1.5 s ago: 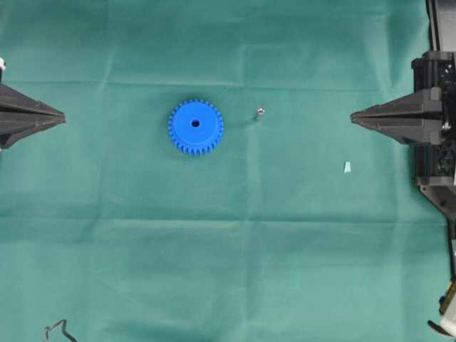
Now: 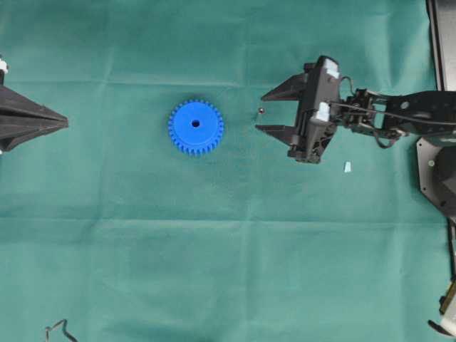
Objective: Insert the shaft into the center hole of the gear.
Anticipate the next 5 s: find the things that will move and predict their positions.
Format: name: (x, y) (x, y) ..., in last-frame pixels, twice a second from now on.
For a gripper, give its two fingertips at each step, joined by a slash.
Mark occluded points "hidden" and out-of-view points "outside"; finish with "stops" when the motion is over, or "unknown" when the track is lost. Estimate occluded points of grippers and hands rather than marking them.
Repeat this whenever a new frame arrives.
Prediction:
small metal shaft: (259, 115) (259, 115) (259, 115) (245, 115) (228, 116) (213, 118) (200, 121) (195, 120) (196, 117) stops
robot's right gripper: (253, 127)/(262, 93) (253, 122)/(261, 100) (256, 115)/(258, 108) (258, 112)/(260, 105) (240, 115)/(242, 107) (196, 123)/(197, 115) (193, 124)/(195, 116) (193, 126)/(195, 119) (194, 121)/(196, 113) (194, 116)/(197, 108) (193, 116)/(195, 109)

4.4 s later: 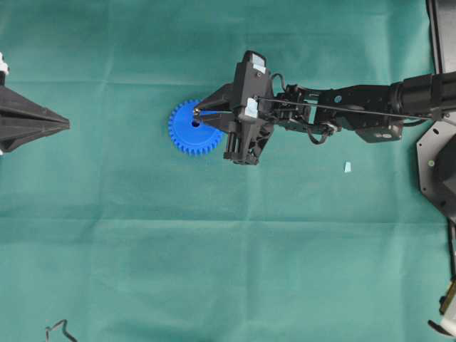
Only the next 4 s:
robot's right gripper: (194, 117)/(196, 109) (194, 116)/(196, 109) (190, 119)/(192, 112) (191, 120)/(193, 112) (193, 123)/(195, 116) (194, 124)/(196, 117) (195, 126)/(197, 119) (194, 126)/(197, 118) (187, 136)/(197, 100)

